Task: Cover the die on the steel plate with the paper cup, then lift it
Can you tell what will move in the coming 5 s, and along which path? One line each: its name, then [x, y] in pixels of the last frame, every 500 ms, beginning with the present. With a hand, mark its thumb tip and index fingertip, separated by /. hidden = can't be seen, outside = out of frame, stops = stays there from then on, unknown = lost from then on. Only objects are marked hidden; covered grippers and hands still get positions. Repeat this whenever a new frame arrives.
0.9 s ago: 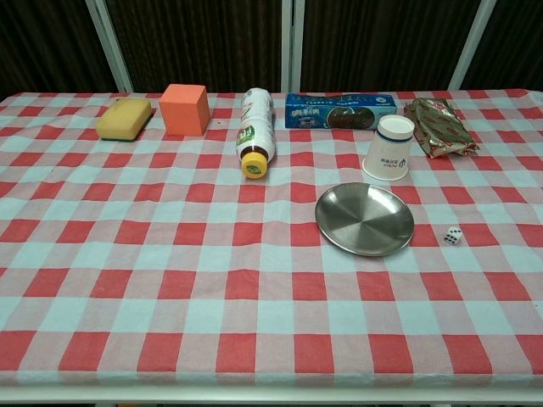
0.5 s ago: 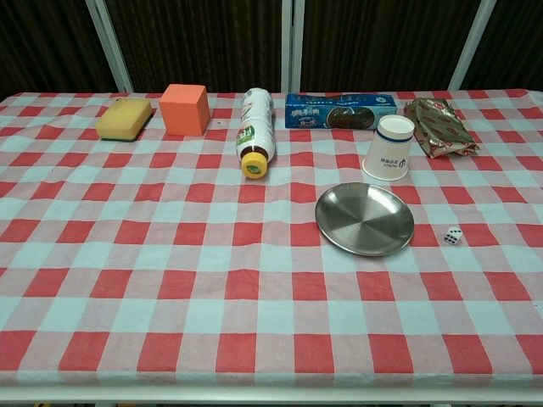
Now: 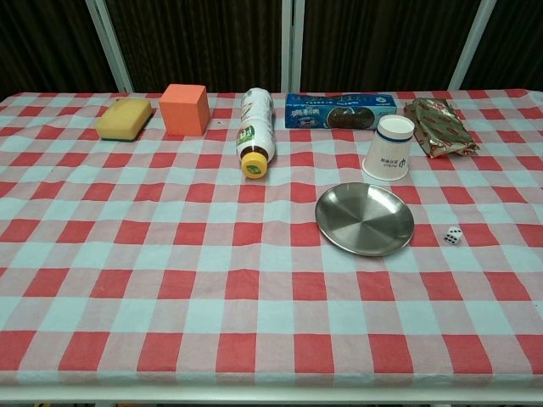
white die: [453, 236] [453, 236] [450, 232] [423, 218] [364, 219] [355, 218] [355, 218] [355, 218] [355, 218] hidden hidden
white paper cup: [389, 149] [389, 149] [389, 149] [389, 149] [389, 149] [389, 149] [389, 149] [385, 148] [372, 150] [360, 189] [357, 205]
robot hand: outside [484, 235]/[452, 209] [460, 239]/[439, 221] [427, 223]/[415, 212] [378, 210]/[365, 196] [401, 156]/[389, 123] [399, 150]/[392, 112] [391, 145]/[387, 110] [378, 149]/[363, 120] [369, 191]/[345, 163] [366, 208]/[340, 181]

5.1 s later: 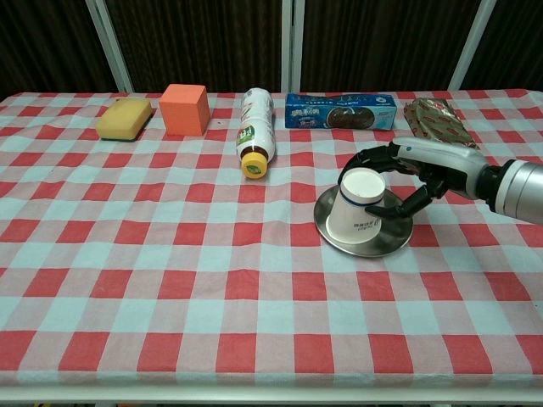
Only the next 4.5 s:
white paper cup: [356, 207] [361, 195] [357, 198] [354, 207] [352, 203] [344, 200] [341, 202] [343, 214] [349, 197] [370, 134]
round steel plate: [363, 220] [361, 222] [359, 223] [350, 222] [344, 219] [344, 231] [346, 231] [342, 238] [344, 231] [344, 231]
robot hand: [366, 209]/[339, 183] [369, 198]/[345, 172] [366, 200]/[342, 174] [365, 209]/[338, 183] [361, 205]/[335, 179] [353, 203]/[327, 177] [352, 206]/[325, 179] [356, 218]/[325, 191] [360, 200]/[333, 172] [380, 135]/[363, 103]

